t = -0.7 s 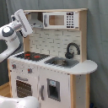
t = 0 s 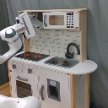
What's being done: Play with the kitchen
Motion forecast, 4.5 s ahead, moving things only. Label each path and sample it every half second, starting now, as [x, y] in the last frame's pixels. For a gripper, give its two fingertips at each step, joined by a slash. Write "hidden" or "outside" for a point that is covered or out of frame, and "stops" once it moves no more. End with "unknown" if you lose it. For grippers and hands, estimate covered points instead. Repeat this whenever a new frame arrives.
gripper: [35, 16]/[39, 26] [37, 16]/[40, 26] [40, 21]/[40, 21] [40, 22]/[40, 22] [41, 20]/[41, 20] [47, 20]/[47, 20] [48, 23]/[48, 23] [47, 24]/[47, 24] [48, 23]/[48, 23] [46, 24]/[46, 24]

